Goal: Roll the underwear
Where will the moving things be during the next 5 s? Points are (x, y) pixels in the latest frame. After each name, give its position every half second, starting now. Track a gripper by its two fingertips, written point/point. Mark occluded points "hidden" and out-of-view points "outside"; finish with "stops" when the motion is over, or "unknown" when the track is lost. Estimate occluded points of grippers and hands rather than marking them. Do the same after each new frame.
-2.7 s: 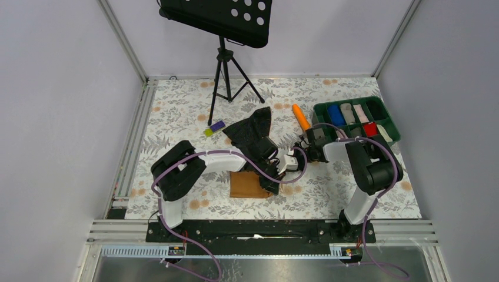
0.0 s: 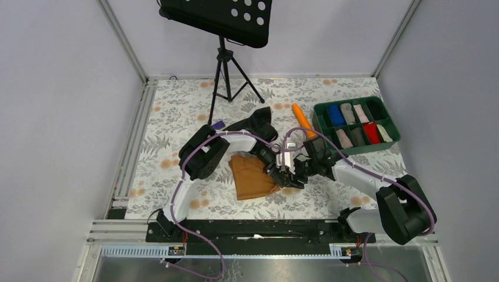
robot's left gripper: (284, 186)/(284, 186) (284, 186)/(284, 186) (273, 176)/(276, 178) (242, 178)/(244, 183) (240, 193)/(240, 199) (240, 194)/(239, 200) (243, 196)/(241, 203) (244, 199)/(244, 199) (244, 183)/(244, 183) (245, 179)/(245, 179) (245, 182)/(245, 189)
robot's right gripper: (285, 186)/(284, 173) (285, 185)/(284, 181) (285, 184)/(285, 184) (285, 184)/(285, 184) (284, 183)/(284, 183) (285, 183)/(285, 183) (285, 183)/(285, 183) (284, 183)/(284, 183) (284, 179)/(284, 179) (287, 180)/(287, 180) (288, 177)/(288, 177)

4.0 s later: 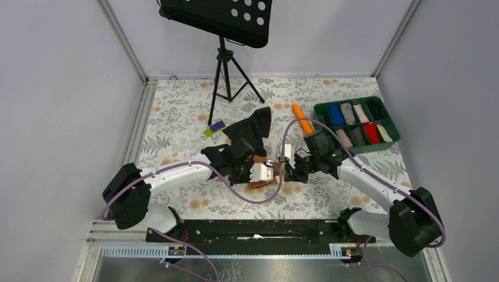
brown underwear: (257, 171) (258, 171) (261, 174) (265, 180) stops
robot's left gripper: (245, 181)/(245, 181) (245, 179)/(245, 179) (245, 184)/(245, 191) (242, 171)/(243, 178) (252, 162)/(254, 167) (248, 167)/(250, 170) (241, 160)/(244, 166) (237, 154)/(242, 161) stops
robot's right gripper: (284, 179)/(284, 179) (287, 179)/(287, 179) (288, 178)/(288, 178) (297, 189)/(297, 181) (289, 168)/(289, 167) (290, 177)/(290, 177) (289, 171)/(289, 170) (290, 166)/(291, 160) (289, 167)/(291, 161) (288, 168)/(290, 162) (291, 173)/(292, 167)

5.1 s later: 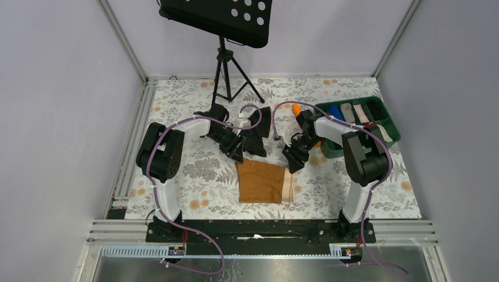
brown underwear: (265, 181) (264, 182) (264, 183) (267, 176) (269, 180) (271, 188) (272, 192) (271, 194) stops
robot's left gripper: (238, 157)/(243, 162) (241, 160)/(243, 163) (240, 165)/(240, 165) (241, 158)/(241, 158) (246, 169)/(246, 169) (246, 181)/(246, 181) (245, 189)/(245, 190) (245, 194)/(245, 194) (243, 196)/(243, 196) (243, 188)/(243, 193) (256, 177)/(258, 184)
robot's right gripper: (291, 173)/(292, 167) (289, 171)/(289, 170) (290, 168)/(290, 168) (294, 158)/(294, 158) (296, 166)/(296, 166) (298, 172)/(298, 172) (302, 185)/(302, 185) (297, 200)/(297, 200) (296, 207)/(296, 207) (296, 210)/(293, 203) (295, 179)/(295, 176)

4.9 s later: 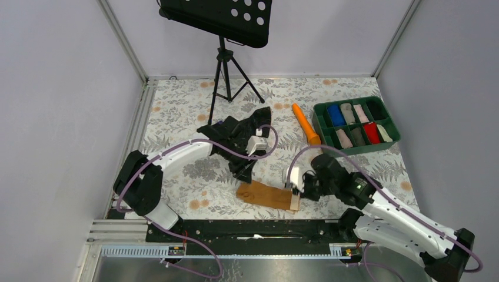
brown underwear: (268, 196) (267, 189) (266, 183) (263, 176) (260, 173) (259, 176) stops
robot's left gripper: (249, 176)/(252, 183) (272, 190)/(273, 195) (265, 176)/(264, 184) (250, 136)/(257, 149) (223, 149)/(232, 147) (237, 156)/(244, 157) (249, 158)/(254, 161) (235, 118)/(248, 128) (249, 161)/(258, 173) (246, 150)/(262, 158) (255, 155)/(263, 162)
robot's right gripper: (295, 193)/(295, 189) (317, 138)/(320, 137) (315, 143)/(321, 140) (294, 164)/(304, 158) (284, 173)/(292, 168) (275, 185)/(282, 181) (267, 196)/(274, 190) (278, 172)/(285, 163) (284, 172)/(290, 162) (295, 160)/(303, 151) (296, 159)/(306, 150)

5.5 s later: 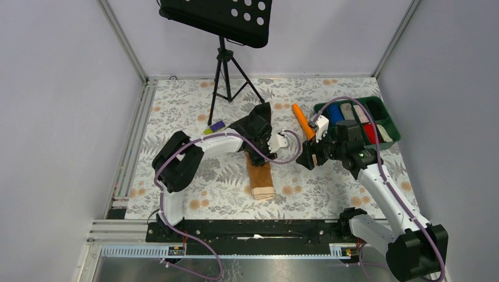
robot's left gripper: (260, 153)/(263, 164) (260, 143)/(263, 156) (236, 147)/(242, 159) (223, 141)/(232, 149) (224, 141)/(232, 149) (225, 139)/(233, 148) (224, 142)/(231, 151) (221, 136)/(228, 148) (225, 156)/(228, 169) (256, 176)/(254, 189) (258, 181)/(257, 194)
robot's right gripper: (296, 160)/(306, 151) (297, 162)/(307, 153) (276, 188)/(277, 175) (271, 204)/(268, 190) (268, 203)/(264, 190) (268, 199)/(264, 186) (266, 197)/(264, 189) (262, 197)/(261, 196) (263, 194)/(263, 193) stops

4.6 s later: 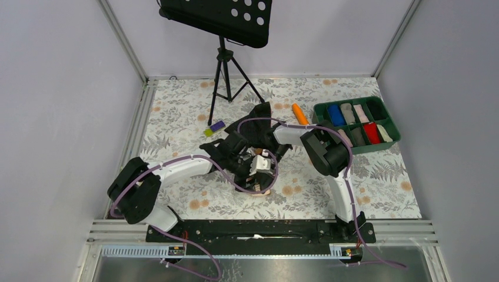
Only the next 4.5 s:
robot's left gripper: (257, 178)/(256, 192) (257, 182)/(257, 195) (258, 186)/(258, 192) (259, 190)/(259, 191) (259, 194)/(259, 195) (260, 196)/(260, 197) (260, 187)/(260, 188) (262, 189)/(262, 190) stops
robot's right gripper: (261, 193)/(261, 192) (262, 192)/(261, 192) (262, 192)/(262, 191) (264, 189)/(263, 186) (260, 181)/(260, 179) (262, 171)/(263, 170) (262, 169)/(263, 167) (287, 128)/(290, 125) (304, 162)/(307, 156) (276, 193)/(275, 183)

